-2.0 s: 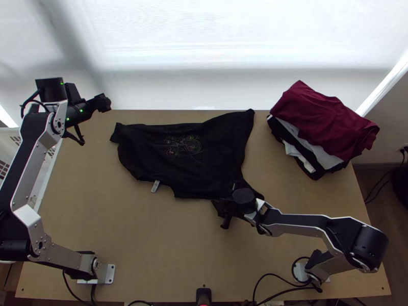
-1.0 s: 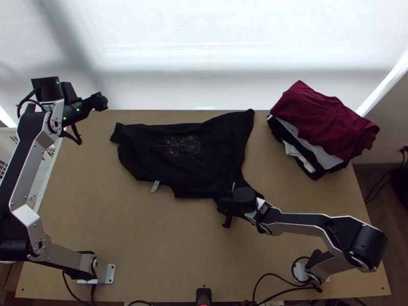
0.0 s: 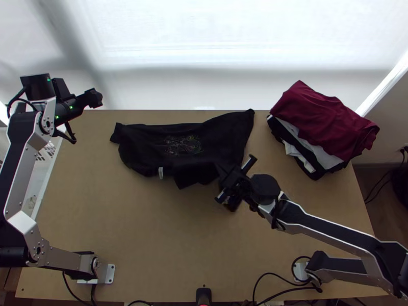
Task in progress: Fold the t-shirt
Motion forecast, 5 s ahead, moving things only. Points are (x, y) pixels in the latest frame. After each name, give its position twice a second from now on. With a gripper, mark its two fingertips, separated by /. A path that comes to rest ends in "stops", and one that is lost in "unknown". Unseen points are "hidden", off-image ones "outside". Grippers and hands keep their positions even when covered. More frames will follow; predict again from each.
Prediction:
black t-shirt: (189, 150) (194, 146) (211, 128) (226, 120) (240, 118) (240, 117) (239, 116) (218, 115) (183, 89) (131, 86) (126, 148)
robot's left gripper: (94, 97)/(94, 97) (128, 113)/(128, 113) (151, 150)/(151, 150) (153, 153)/(153, 153) (176, 181)/(176, 181) (200, 185)/(200, 185) (209, 174)/(209, 174) (158, 107)/(158, 107) (78, 54)/(78, 54) outside outside
robot's right gripper: (213, 158)/(213, 158) (205, 118)/(238, 94) (225, 63)/(238, 56) outside outside outside outside outside outside outside (194, 70)/(253, 36)

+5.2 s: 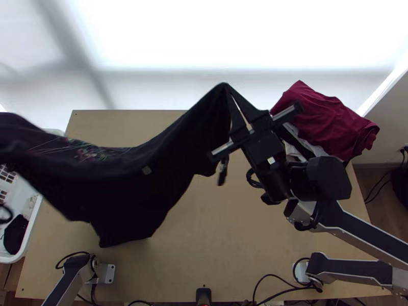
black t-shirt: (124, 172) (161, 161) (182, 158) (180, 160) (178, 161) (178, 161) (178, 161) (178, 161) (179, 158) (183, 150) (182, 149)
robot's left gripper: (9, 112)/(9, 112) (109, 109)/(109, 109) (156, 103)/(156, 103) (165, 102)/(165, 102) (142, 153)/(142, 153) (148, 208)/(148, 208) (151, 223)/(151, 223) (155, 225)/(155, 225) (155, 216)/(155, 216) (152, 170)/(152, 170) (162, 154)/(162, 154)
robot's right gripper: (202, 90)/(252, 61) (252, 76)/(299, 59) (243, 87)/(280, 74) (247, 86)/(247, 86) (231, 88)/(254, 80) (244, 82)/(244, 82) (227, 87)/(259, 76) (228, 84)/(261, 73) (244, 78)/(244, 78) (239, 80)/(248, 77) (231, 85)/(254, 77)

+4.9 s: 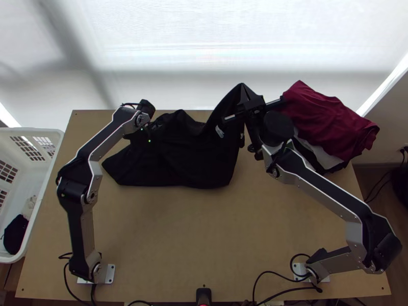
black t-shirt: (182, 149) (183, 147) (182, 148) (182, 148) (182, 148) (182, 148) (182, 148) (185, 140) (179, 129) (173, 123) (177, 104)
robot's left gripper: (162, 157)/(162, 157) (159, 126)/(159, 126) (151, 149)/(151, 149) (157, 160)/(157, 160) (158, 160)/(158, 160) (160, 160)/(160, 160) (160, 162)/(160, 162) (150, 140)/(150, 140) (97, 100)/(101, 99) (59, 90)/(83, 76) (13, 63)/(38, 44)
robot's right gripper: (238, 82)/(247, 79) (226, 88)/(257, 77) (240, 84)/(240, 84) (238, 85)/(238, 85) (234, 86)/(243, 83) (235, 86)/(243, 83) (229, 88)/(251, 80) (249, 78)/(257, 75) (268, 72)/(292, 69) (290, 76)/(290, 76) (306, 29)/(320, 43)

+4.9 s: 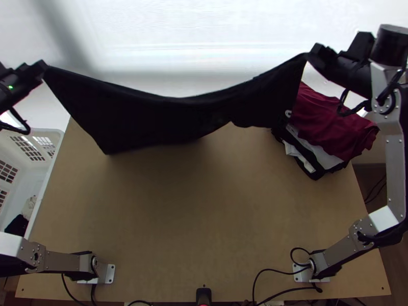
black t-shirt: (175, 112) (182, 71) (186, 130) (190, 190) (193, 221) (194, 210) (195, 199) (193, 192) stops
robot's left gripper: (27, 73)/(52, 55) outside outside outside (35, 133)/(58, 120) (72, 138)/(91, 127) (83, 129)/(100, 117) (84, 124)/(101, 111) (93, 111)/(96, 109) (96, 132)/(114, 120) (89, 139)/(107, 127)
robot's right gripper: (306, 49)/(306, 49) outside outside outside (331, 127)/(335, 130) (299, 125)/(299, 125) (275, 104)/(292, 117) (269, 104)/(269, 104) (263, 86)/(281, 98) (272, 98)/(277, 101) (262, 107)/(283, 116)

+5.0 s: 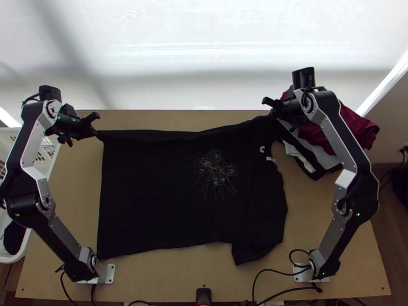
black t-shirt: (191, 189) (191, 193) (191, 195) (191, 196) stops
robot's left gripper: (89, 139)/(107, 127) (90, 154)/(107, 142) (88, 160)/(105, 147) (90, 172)/(106, 159) (85, 174)/(101, 160) (92, 167)/(92, 167) (85, 163)/(85, 163) (87, 163)/(87, 163) (88, 163)/(88, 163) (101, 185)/(101, 185) (97, 218)/(97, 218)
robot's right gripper: (262, 107)/(283, 116) (265, 119)/(287, 127) (269, 137)/(286, 141) (268, 152)/(285, 156) (273, 158)/(290, 161) (285, 159)/(285, 159) (293, 175)/(293, 175) (287, 210)/(287, 210) (284, 220)/(284, 220) (284, 224)/(284, 224) (283, 225)/(283, 225)

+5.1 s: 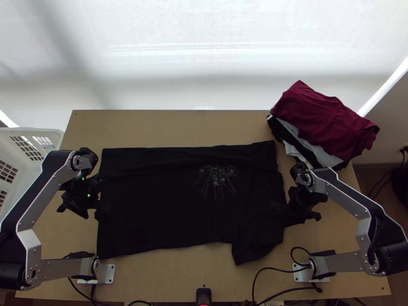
black t-shirt: (192, 199) (192, 199) (192, 199) (192, 199) (194, 197) (197, 194) (198, 187) (197, 178) (197, 171) (195, 167) (193, 163)
robot's left gripper: (97, 221)/(97, 221) (99, 242)/(99, 242) (100, 251)/(100, 251) (102, 250)/(102, 250) (107, 227)/(107, 227) (109, 221)/(109, 221) (97, 200)/(120, 200) (97, 182)/(119, 177) (94, 171)/(115, 163) (92, 161)/(112, 152) (94, 156)/(113, 146)
robot's right gripper: (283, 226)/(283, 226) (281, 227)/(281, 227) (269, 225)/(292, 229) (278, 226)/(284, 227) (271, 225)/(295, 229) (288, 212)/(312, 217) (287, 202)/(311, 205) (280, 183)/(305, 185) (269, 154)/(293, 155) (276, 140)/(276, 140) (270, 128)/(270, 128)

